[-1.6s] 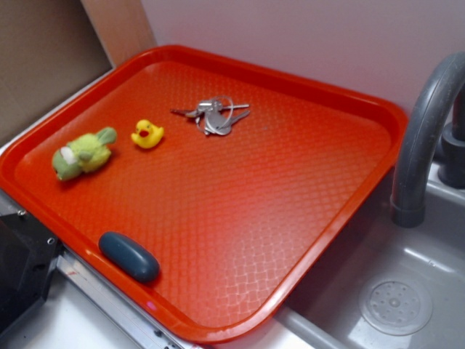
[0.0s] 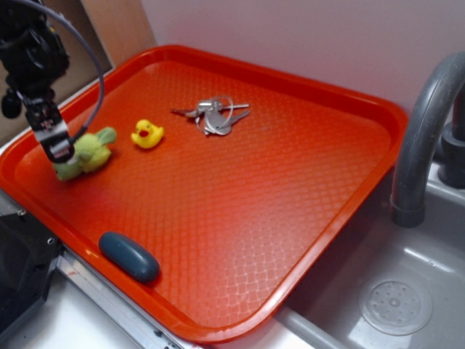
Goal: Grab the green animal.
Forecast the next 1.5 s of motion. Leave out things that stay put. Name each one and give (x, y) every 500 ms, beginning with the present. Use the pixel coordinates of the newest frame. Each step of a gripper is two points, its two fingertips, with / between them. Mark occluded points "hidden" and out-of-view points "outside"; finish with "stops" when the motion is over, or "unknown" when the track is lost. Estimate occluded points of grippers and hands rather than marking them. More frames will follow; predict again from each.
green plush bird: (84, 155) (86, 154) (79, 147) (56, 89)
black robot gripper: (62, 159)/(12, 115) (92, 186)/(61, 142) (92, 180)/(65, 140) (78, 115)/(41, 83)

